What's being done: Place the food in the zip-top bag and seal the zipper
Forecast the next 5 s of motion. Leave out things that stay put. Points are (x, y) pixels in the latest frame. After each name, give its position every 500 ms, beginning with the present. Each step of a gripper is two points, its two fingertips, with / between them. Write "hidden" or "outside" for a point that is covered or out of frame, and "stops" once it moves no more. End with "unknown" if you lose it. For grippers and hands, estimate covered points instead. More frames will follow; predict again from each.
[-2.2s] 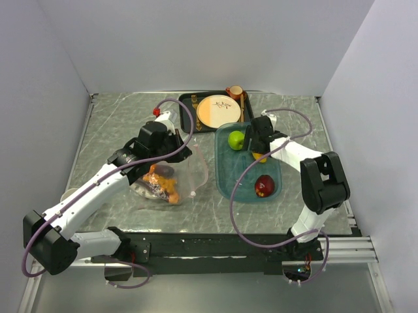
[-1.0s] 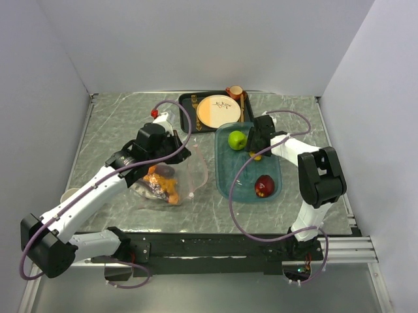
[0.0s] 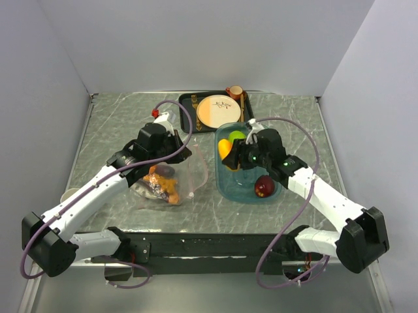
yellow mango: (228, 155) (215, 165) (203, 172) (193, 167) (182, 174) (180, 177) stops
dark red apple: (264, 186) (264, 186) (264, 186) (264, 186) (264, 186) (264, 186) (264, 186) (263, 186) (263, 187) (258, 185) (250, 183)
robot's right gripper: (224, 161)/(235, 160) (213, 181)/(222, 176) (201, 179)/(210, 175) (187, 170)/(196, 168) (184, 170)/(195, 168) (216, 153)/(235, 153) (254, 161)/(273, 170) (253, 166)/(272, 176) (254, 171)/(273, 181) (252, 177)/(271, 187) (245, 178)/(261, 185)

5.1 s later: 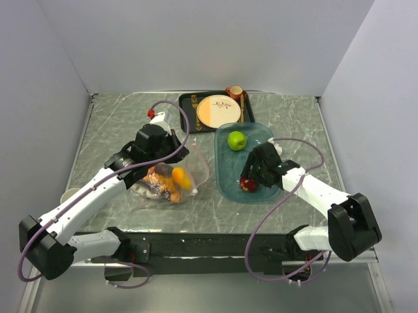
dark red apple: (249, 182) (243, 173) (238, 165) (238, 166) (236, 164) (226, 154) (206, 167) (201, 166) (195, 165) (191, 164) (190, 164)
robot's right gripper: (243, 175)/(258, 181) (233, 158)/(249, 163) (231, 158)/(249, 163) (230, 162)/(248, 167) (230, 161)/(246, 165) (215, 154)/(229, 155) (197, 171)/(210, 168) (187, 172)/(200, 169) (181, 169)/(194, 167) (176, 169)/(189, 167) (177, 167)/(192, 164)

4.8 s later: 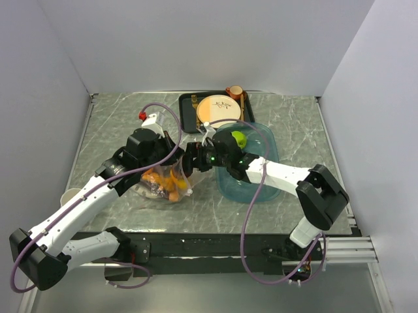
dark red apple: (189, 164) (189, 165) (186, 167) (171, 168) (162, 169) stops
robot's right gripper: (175, 168)/(189, 165) (185, 161)/(195, 159) (196, 169)/(200, 168) (185, 171)/(192, 170) (195, 162)/(206, 161) (232, 147)/(247, 151) (234, 138)/(251, 144) (233, 138)/(250, 143) (233, 137)/(249, 141) (231, 137)/(244, 141) (233, 143)/(246, 148)

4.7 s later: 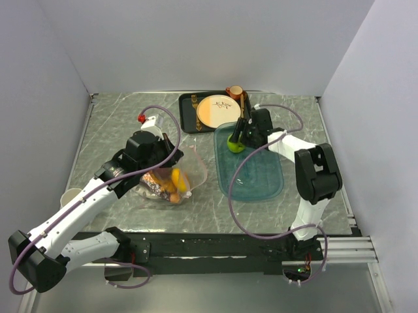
clear zip-top bag: (167, 175) (167, 175) (167, 175) (167, 175) (168, 176) (168, 176) (167, 175) (167, 175) (166, 175) (168, 154) (163, 149)
yellow mango: (179, 180) (180, 181) (180, 181) (180, 181) (181, 181) (181, 181) (179, 180) (179, 180) (178, 178) (183, 160) (178, 156)
dark red apple: (162, 170) (163, 171) (163, 171) (163, 171) (164, 171) (163, 170) (162, 170) (162, 169) (161, 168) (159, 149) (151, 142)
green apple: (236, 143) (240, 151) (226, 155) (205, 165) (196, 173) (194, 177) (192, 175) (192, 175) (191, 174) (177, 153) (161, 148)
robot's left gripper: (182, 153)/(182, 153) (182, 155)/(182, 155) (183, 155)/(183, 155) (184, 155)/(184, 155) (184, 155)/(184, 155) (182, 154)/(182, 154) (177, 153)/(177, 153) (177, 153)/(177, 153) (175, 152)/(175, 152) (162, 135)/(162, 135) (126, 128)/(126, 128)
robot's right gripper: (231, 140)/(245, 144) (235, 148)/(249, 152) (219, 151)/(232, 152) (201, 168)/(214, 167) (185, 169)/(199, 168) (189, 163)/(208, 160) (208, 165)/(218, 164) (203, 172)/(211, 171) (205, 173)/(205, 173) (186, 143)/(186, 143) (167, 132)/(167, 132)

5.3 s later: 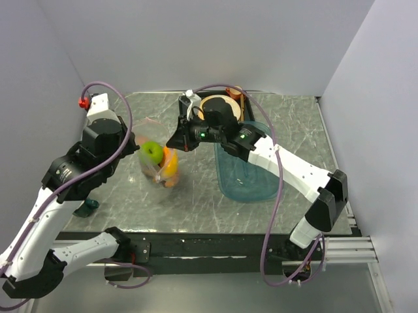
clear zip-top bag: (157, 154) (159, 159) (157, 161) (145, 153) (123, 160) (153, 170) (169, 166) stops
yellow mango: (169, 162) (171, 167) (171, 165) (156, 161) (137, 164) (168, 176) (182, 171) (185, 171) stops
dark red apple: (144, 145) (148, 147) (146, 154) (133, 148) (111, 157) (151, 163) (166, 158) stops
green apple: (152, 153) (157, 155) (158, 156) (139, 150) (126, 153) (179, 166) (191, 163) stops
robot's left gripper: (133, 133)/(133, 133) (166, 135)/(166, 135) (162, 138)/(162, 138) (121, 127)/(121, 127) (132, 128)/(132, 128) (173, 139)/(173, 139) (182, 137)/(200, 133) (168, 175)/(182, 167) (190, 195)/(200, 184) (188, 192)/(192, 179) (190, 187)/(191, 176)
robot's right gripper: (167, 144)/(167, 144) (190, 163)/(190, 163) (180, 147)/(180, 147) (148, 141)/(148, 141) (157, 150)/(157, 150) (193, 162)/(193, 162) (203, 158)/(203, 158) (205, 158)/(205, 158) stops

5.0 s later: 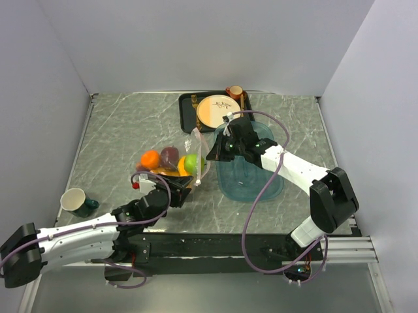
robot's left gripper: (190, 187)/(191, 176) (192, 182)/(192, 176) (189, 177)/(189, 177) (192, 177)/(192, 177) (194, 178)/(194, 178) (194, 176)/(194, 176) (194, 176)/(194, 176) (194, 177)/(194, 177) (195, 176)/(195, 176) (195, 179)/(195, 179) (191, 181)/(191, 181)
robot's right gripper: (207, 157)/(207, 157) (207, 158)/(207, 158) (207, 158)/(208, 158) (213, 159)/(221, 162) (198, 177)/(203, 181) (194, 179)/(198, 183) (195, 182)/(200, 187) (196, 182)/(198, 184) (197, 180)/(198, 182) (198, 182)/(198, 182) (201, 178)/(201, 178)

